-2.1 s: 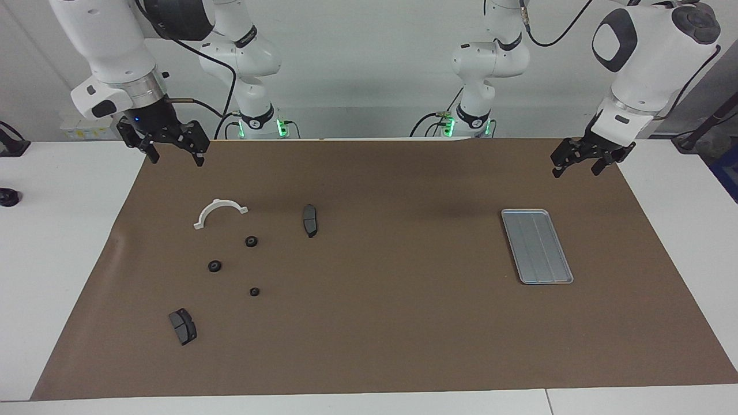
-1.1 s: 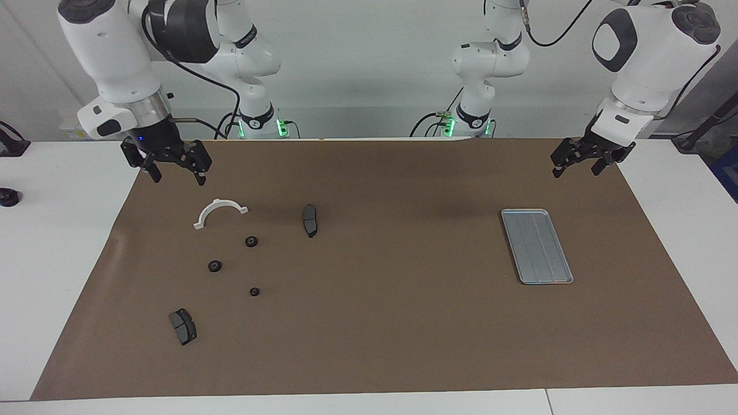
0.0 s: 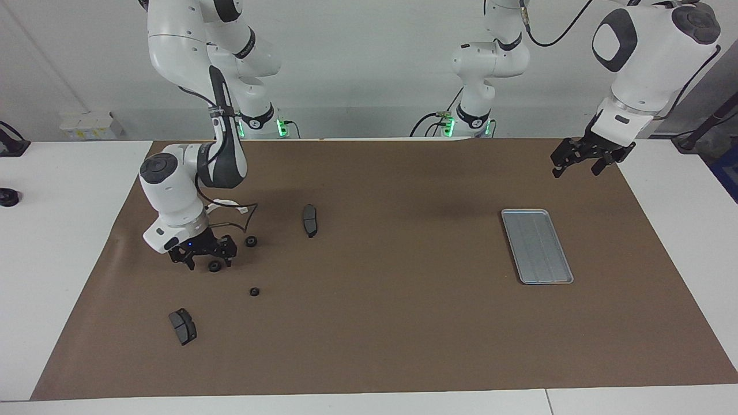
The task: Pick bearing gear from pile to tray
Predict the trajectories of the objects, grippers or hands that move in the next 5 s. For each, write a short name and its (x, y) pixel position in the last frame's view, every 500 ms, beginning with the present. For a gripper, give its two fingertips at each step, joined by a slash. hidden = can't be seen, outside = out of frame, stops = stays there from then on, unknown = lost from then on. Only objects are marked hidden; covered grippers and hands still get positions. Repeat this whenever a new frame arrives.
black bearing gear: (214, 266) (214, 266) (217, 266) (254, 260) (337, 249) (381, 251) (390, 256) (395, 259) stops
robot's left gripper: (559, 174)/(595, 171) (559, 174)/(595, 171) (559, 174)/(595, 171) (559, 174)/(595, 171) (559, 174)/(595, 171) (559, 174)/(595, 171) (559, 174)/(595, 171) (561, 176)/(597, 173) (505, 196)/(540, 191) (417, 231)/(451, 224) (389, 277)/(421, 272)
robot's right gripper: (194, 268)/(228, 265) (204, 270)/(226, 267) (209, 270)/(221, 269) (237, 264)/(250, 265) (336, 247)/(348, 249) (386, 258)/(398, 259) (391, 259)/(405, 260) (354, 252)/(388, 257) (258, 246)/(295, 252) (225, 255)/(260, 248) (235, 250)/(265, 241)

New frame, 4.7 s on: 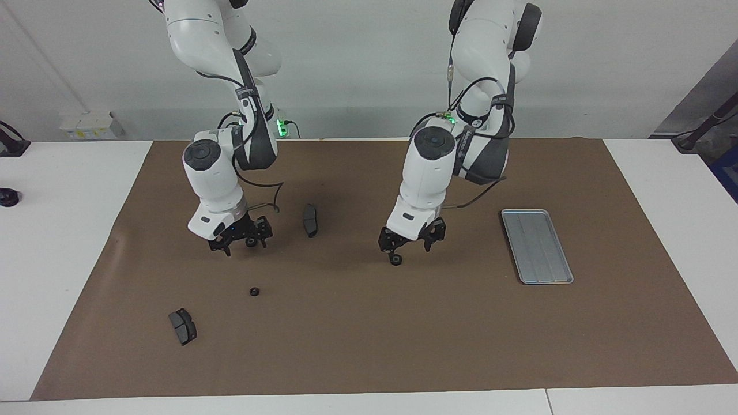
black bearing gear: (395, 259) (395, 259) (395, 259) (395, 259) (397, 259) (400, 260) (432, 266) (518, 270) (554, 251) (553, 243) (545, 247)
black bearing gear: (251, 241) (251, 241) (251, 241) (251, 241) (251, 241) (250, 241) (248, 239) (268, 225) (347, 225) (393, 240) (395, 250)
robot's left gripper: (394, 254)/(427, 247) (389, 278)/(421, 274) (380, 263)/(410, 261) (385, 263)/(409, 264) (389, 262)/(407, 264) (392, 263)/(404, 264) (427, 270)/(439, 270) (520, 280)/(532, 279) (563, 256)/(574, 256) (552, 248)/(564, 248) (539, 252)/(550, 252)
robot's right gripper: (229, 254)/(262, 246) (236, 246)/(262, 238) (241, 243)/(258, 238) (242, 244)/(258, 240) (242, 246)/(258, 241) (245, 245)/(256, 242) (243, 243)/(255, 241) (254, 224)/(267, 224) (343, 225)/(356, 226) (393, 241)/(405, 242) (385, 249)/(406, 251)

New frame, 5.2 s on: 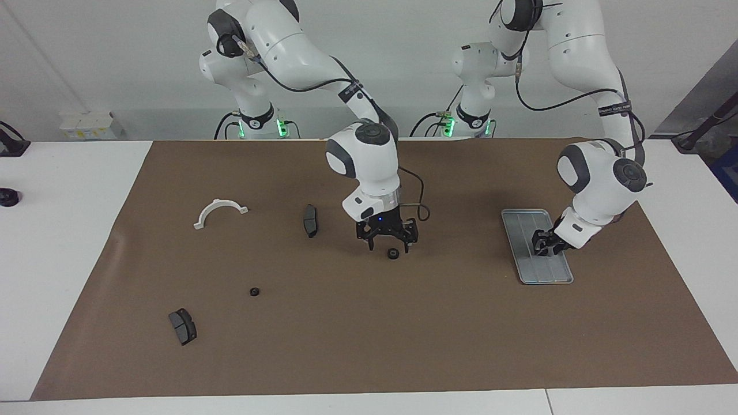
black bearing gear: (393, 254) (393, 254) (393, 254) (393, 254) (393, 254) (393, 254) (400, 257) (447, 265) (510, 256) (525, 232) (520, 225)
small black bearing gear: (255, 292) (255, 292) (255, 292) (255, 292) (255, 292) (255, 292) (254, 292) (255, 285) (295, 264) (370, 248) (402, 250)
robot's left gripper: (538, 252)/(555, 252) (511, 261)/(542, 259) (418, 256)/(449, 252) (382, 258)/(414, 258) (378, 259)/(409, 259) (382, 258)/(398, 259) (386, 257)/(397, 257) (447, 277)/(459, 275) (519, 262)/(531, 260) (525, 235)/(536, 235) (517, 233)/(547, 234)
robot's right gripper: (373, 249)/(405, 251) (287, 247)/(323, 254) (230, 264)/(268, 264) (227, 284)/(263, 280) (242, 293)/(262, 290) (244, 293)/(262, 291) (250, 295)/(260, 294) (247, 295)/(256, 293) (286, 263)/(295, 263) (378, 245)/(386, 245) (397, 255)/(407, 255)

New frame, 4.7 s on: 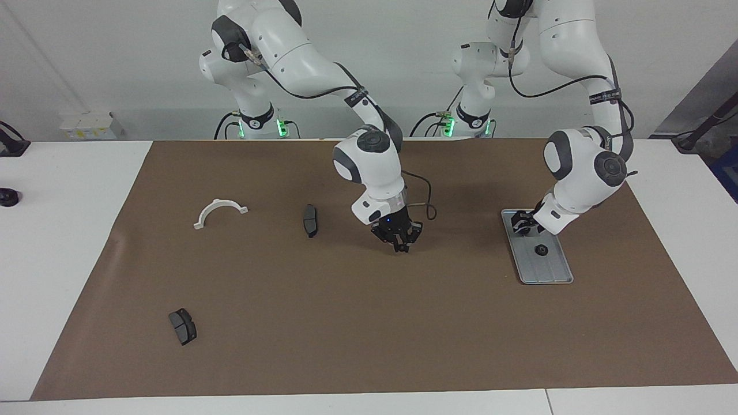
small black bearing gear: (401, 248) (402, 253) (402, 255) (402, 255) (403, 255) (405, 255) (411, 257) (468, 270) (523, 265) (533, 260) (533, 259)
robot's left gripper: (517, 231)/(538, 231) (505, 242)/(534, 240) (426, 250)/(457, 247) (385, 257)/(416, 257) (392, 259)/(416, 259) (399, 259)/(410, 259) (402, 258)/(409, 258) (468, 276)/(475, 275) (530, 271)/(538, 271) (529, 262)/(544, 262) (542, 232)/(576, 232)
robot's right gripper: (398, 250)/(406, 251) (387, 257)/(409, 258) (291, 261)/(328, 266) (209, 235)/(248, 242) (178, 184)/(217, 194) (126, 144)/(169, 152) (121, 136)/(164, 142) (131, 137)/(172, 141) (130, 136)/(171, 141) (133, 140)/(174, 144) (135, 141)/(176, 145)

